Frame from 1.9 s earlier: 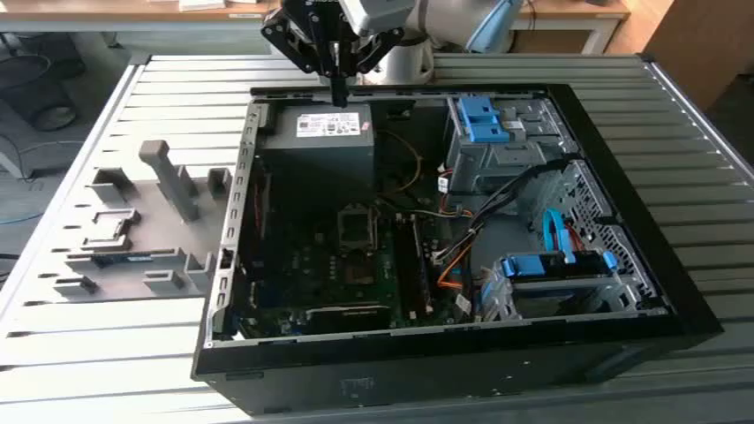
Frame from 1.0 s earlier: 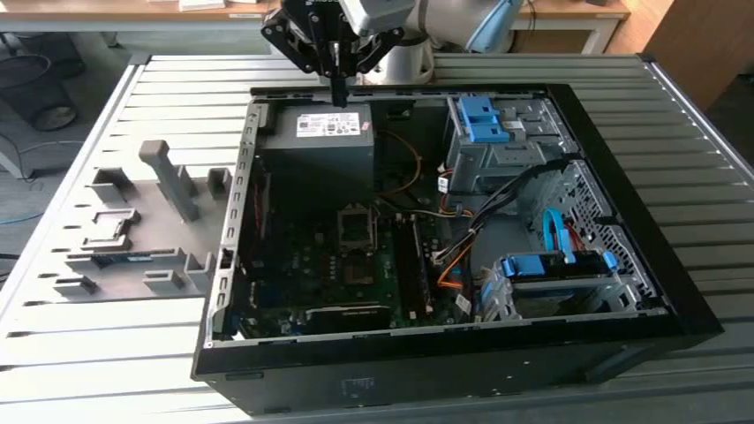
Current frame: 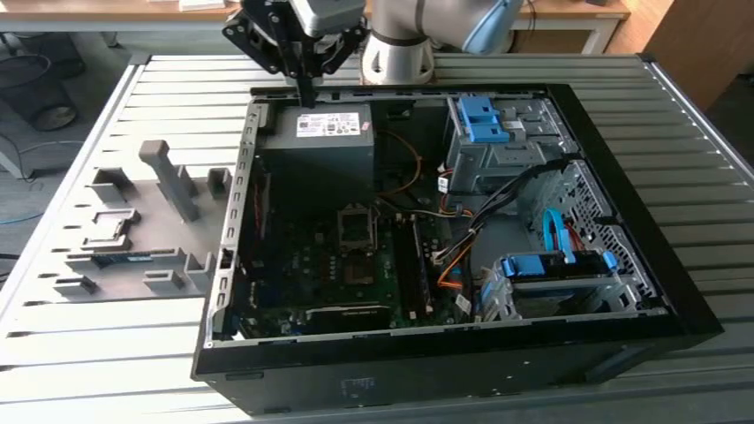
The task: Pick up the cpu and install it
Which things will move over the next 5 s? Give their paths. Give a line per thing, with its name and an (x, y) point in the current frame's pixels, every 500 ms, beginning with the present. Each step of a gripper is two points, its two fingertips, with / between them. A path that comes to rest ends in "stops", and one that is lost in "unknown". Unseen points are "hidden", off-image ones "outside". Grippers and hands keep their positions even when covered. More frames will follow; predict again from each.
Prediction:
gripper: (309, 105)/(308, 105) (293, 105)/(292, 105) (275, 106)/(274, 106) (264, 107)/(264, 107) (257, 107)/(257, 107) (250, 107)/(250, 107) (237, 108)/(237, 108) (229, 108)/(228, 108) (222, 108)/(222, 108) (214, 109)/(214, 109) (206, 109)/(206, 109)

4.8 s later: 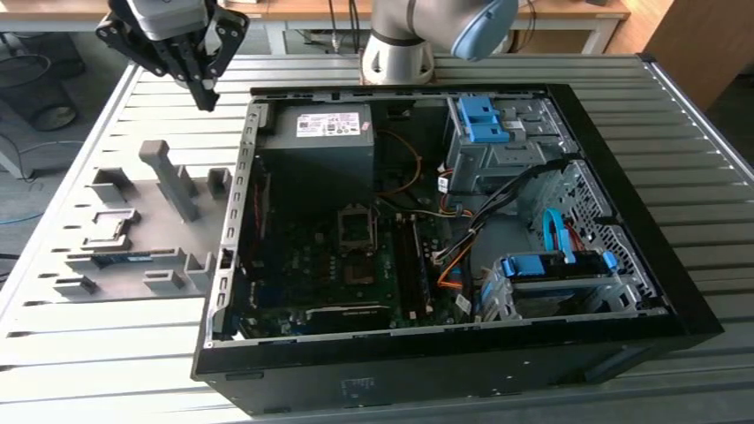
gripper: (210, 109)/(209, 109) (201, 109)/(201, 109) (191, 110)/(191, 110) (180, 110)/(180, 110) (169, 111)/(169, 111) (159, 111)/(159, 111) (151, 111)/(151, 111) (141, 112)/(141, 112) (132, 112)/(132, 112) (122, 113)/(122, 113) (113, 113)/(113, 113)

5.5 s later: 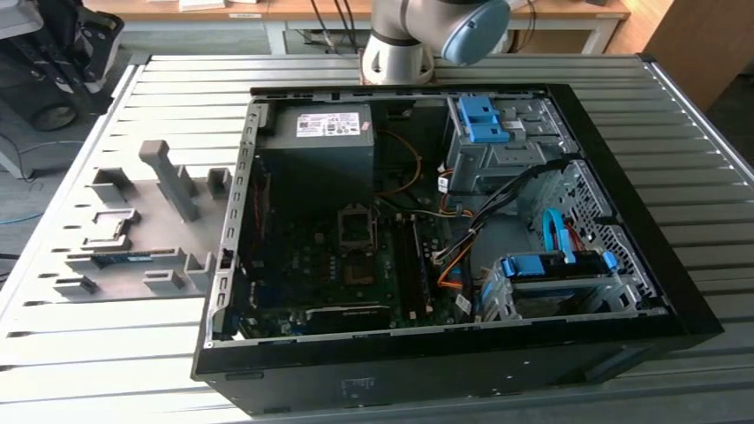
gripper: (103, 114)/(103, 114) (94, 114)/(94, 114) (84, 114)/(84, 114) (74, 115)/(74, 115) (64, 115)/(64, 115) (58, 117)/(58, 117) (63, 122)/(63, 122) (63, 125)/(63, 125) stops

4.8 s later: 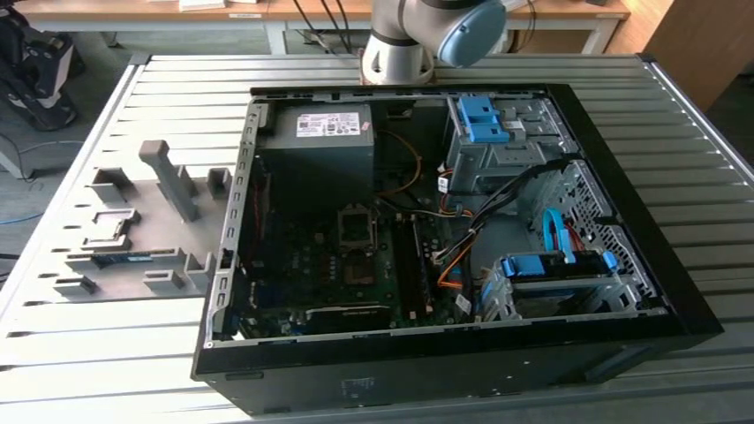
gripper: (62, 128)/(61, 128) (61, 129)/(61, 129) (59, 130)/(59, 130) (57, 131)/(57, 131) (56, 132)/(56, 132) (54, 132)/(54, 132) (52, 134)/(52, 134) (50, 135)/(50, 135) stops

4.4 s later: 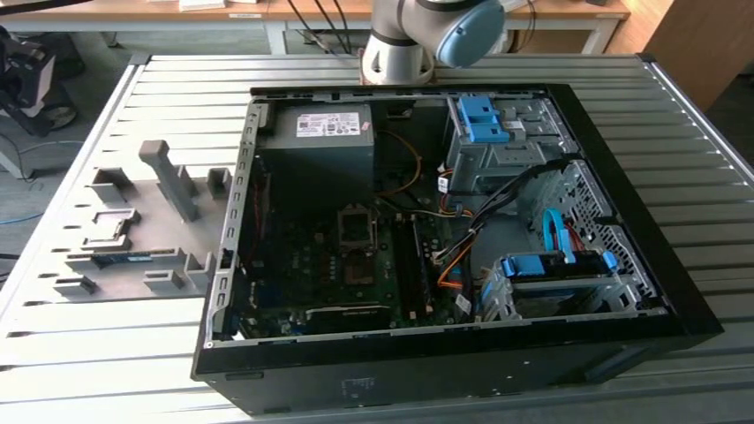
gripper: (47, 137)/(46, 137) (46, 137)/(45, 137) (50, 143)/(50, 143) (55, 148)/(55, 148) (59, 152)/(59, 152) (61, 155)/(61, 155) (63, 157)/(62, 157) (64, 159)/(64, 159) (66, 161)/(66, 161) stops

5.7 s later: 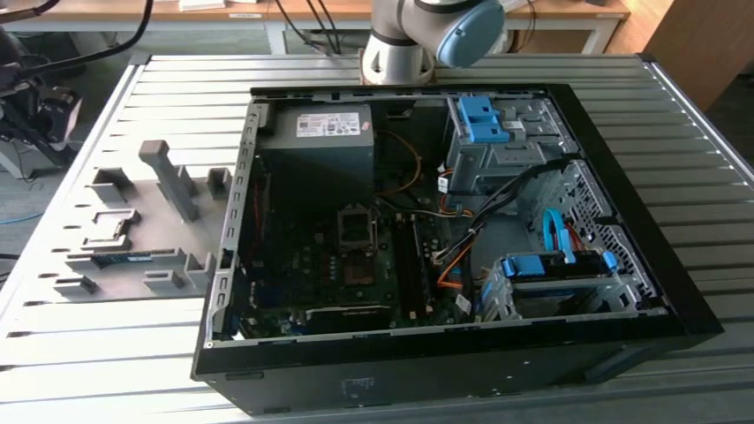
gripper: (71, 167)/(71, 167) (73, 168)/(73, 168) (74, 170)/(74, 170) (76, 171)/(76, 171) (77, 173)/(77, 173) (79, 175)/(79, 175) (80, 176)/(80, 176) (82, 178)/(81, 178) (83, 180)/(83, 180) stops

